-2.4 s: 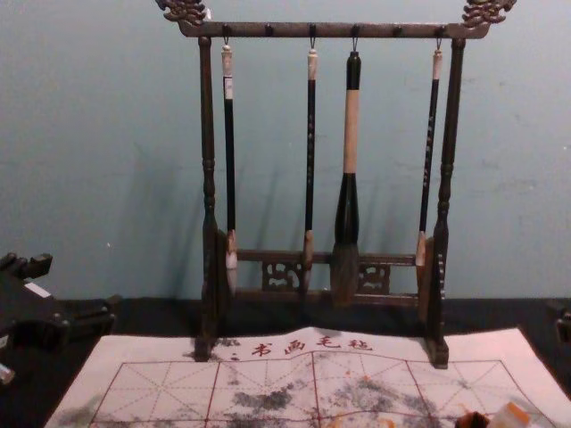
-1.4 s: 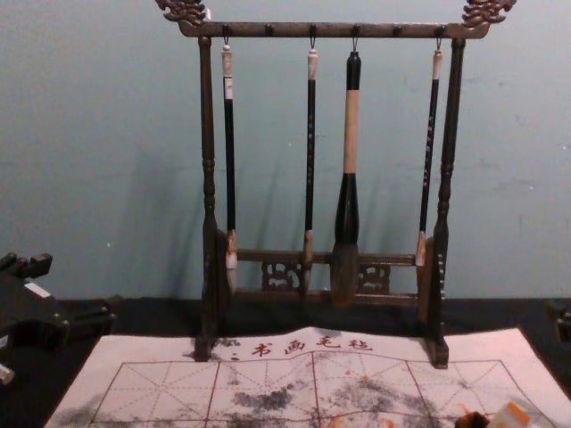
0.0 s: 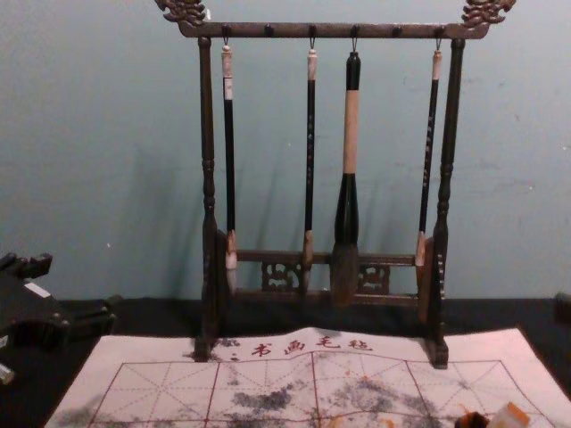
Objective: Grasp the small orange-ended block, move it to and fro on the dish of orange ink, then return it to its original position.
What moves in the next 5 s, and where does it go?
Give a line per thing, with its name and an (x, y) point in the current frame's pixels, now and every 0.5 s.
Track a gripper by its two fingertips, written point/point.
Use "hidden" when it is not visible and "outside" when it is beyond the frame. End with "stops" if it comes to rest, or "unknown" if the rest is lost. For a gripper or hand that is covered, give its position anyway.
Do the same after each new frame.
robot's right gripper: (562, 302)/outside (513, 391)/(564, 337) outside/(545, 376) outside/(544, 385) outside/(539, 387) outside/(540, 387) outside/(537, 388) (503, 425)/(526, 398) (518, 416)/(523, 409) stops

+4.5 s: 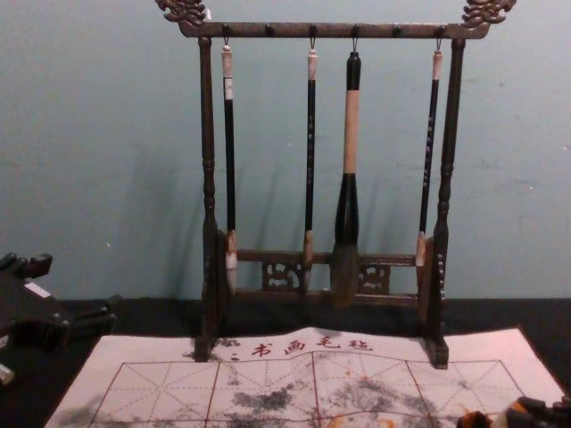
orange ink block with white band: (497, 426) (499, 426) (502, 404) (509, 351) (461, 346) (391, 376) (364, 418) (359, 425) (353, 426) (346, 426) (352, 426)
robot's right gripper: (518, 415)/(523, 409) (519, 411)/(524, 405) (524, 383)/(530, 377) (535, 327)/(541, 321) (480, 323)/(485, 317) (404, 349)/(408, 342) (379, 400)/(381, 391) (377, 426)/(379, 418) (365, 426)/(367, 418) (356, 417)/(359, 408) (371, 404)/(374, 395)

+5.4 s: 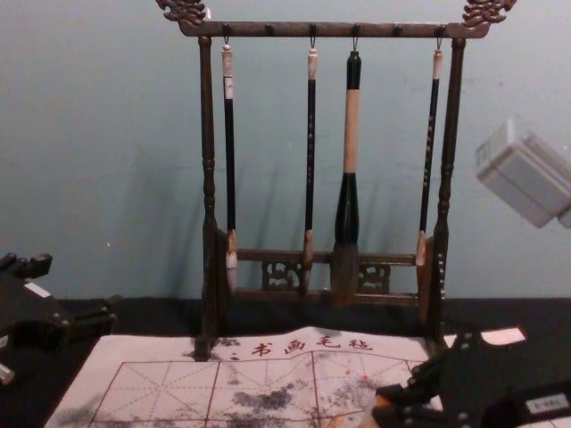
orange ink block with white band: (364, 426) (342, 426) (339, 426) (346, 426) (351, 426) (330, 426) (321, 426) (336, 424) (355, 426) (342, 426) (331, 426)
robot's right gripper: (381, 412)/(383, 403) outside (343, 421)/(345, 412) (365, 403)/(368, 394) outside/(378, 424) outside/(340, 418) (333, 411)/(335, 403) (353, 401)/(355, 392) (381, 420)/(383, 411) outside/(354, 421) (343, 411)/(346, 402)

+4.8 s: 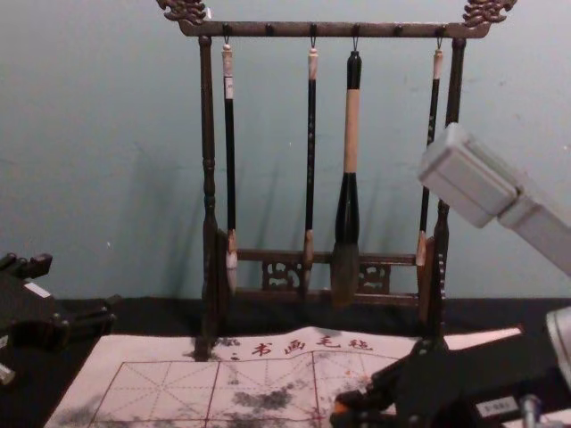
orange ink block with white band: (323, 426) (343, 426) (363, 410) (384, 374) (427, 366) (485, 378) (529, 389) (515, 400) (504, 420) (491, 426) (485, 426)
robot's right gripper: (340, 419)/(342, 410) (361, 404)/(364, 395) (374, 385)/(377, 377) (390, 349)/(393, 342) (478, 322)/(480, 315) (562, 349)/(565, 342) (552, 365)/(555, 358) (537, 377)/(539, 369) (524, 399)/(527, 392) (510, 410)/(513, 403) (506, 412)/(508, 404)

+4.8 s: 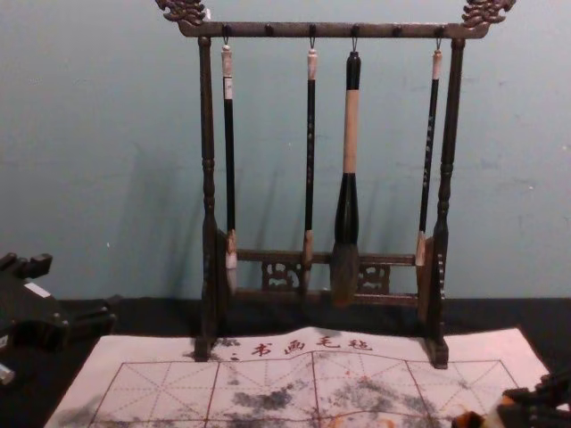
orange ink block with white band: (485, 426) (485, 426) (485, 426) (496, 426) stops
robot's right gripper: (506, 411)/(509, 404) (506, 412)/(508, 404) (506, 412)/(509, 404) (496, 426)/(509, 392) outside/(515, 379) (495, 342)/(533, 288) (564, 307)/outside (566, 366)/outside stops

